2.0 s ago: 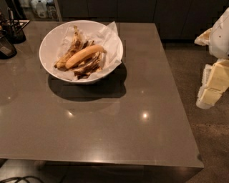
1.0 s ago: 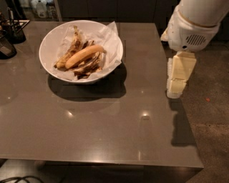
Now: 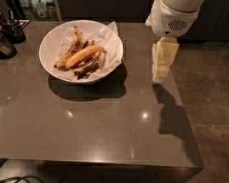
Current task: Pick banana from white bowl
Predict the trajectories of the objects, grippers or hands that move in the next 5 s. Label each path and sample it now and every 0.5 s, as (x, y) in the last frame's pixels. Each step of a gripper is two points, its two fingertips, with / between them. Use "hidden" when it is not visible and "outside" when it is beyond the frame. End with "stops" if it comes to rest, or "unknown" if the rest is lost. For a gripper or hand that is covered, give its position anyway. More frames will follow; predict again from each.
robot gripper: (158, 81)/(146, 24) (148, 78)/(138, 23) (137, 76)/(130, 22) (128, 74)/(122, 22) (120, 73)/(115, 22) (113, 72)/(108, 21) (105, 70)/(101, 20) (100, 73)/(96, 24) (97, 76)/(93, 29) (95, 76)/(91, 30) (94, 76)/(89, 31)

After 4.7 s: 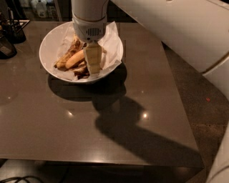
robot gripper: (94, 75)/(90, 30) (94, 76)/(89, 31) (93, 76)/(88, 32) (92, 74)/(88, 34) (91, 72)/(87, 35) (90, 70)/(87, 37) (89, 67)/(86, 39) (88, 65)/(85, 39) (88, 64)/(84, 39) (90, 67)/(86, 45) (90, 68)/(87, 48)

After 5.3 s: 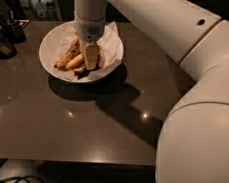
robot gripper: (91, 69)/(87, 49) (92, 70)/(89, 50) (96, 72)/(93, 51) (98, 68)/(95, 47) (101, 65)/(98, 44) (99, 68)/(96, 47) (96, 71)/(93, 50) (96, 72)/(93, 54) (94, 72)/(93, 57) (95, 72)/(94, 60) (95, 71)/(94, 60)

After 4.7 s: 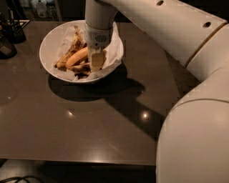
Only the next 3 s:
dark overripe banana: (88, 65) (89, 64) (88, 60) (86, 56) (84, 54) (73, 55) (62, 59)
robot gripper: (95, 71)/(94, 60) (95, 70)/(94, 60) (93, 67)/(92, 56) (91, 63)/(90, 52) (89, 61)/(88, 51) (80, 63)/(80, 52) (68, 69)/(69, 56)

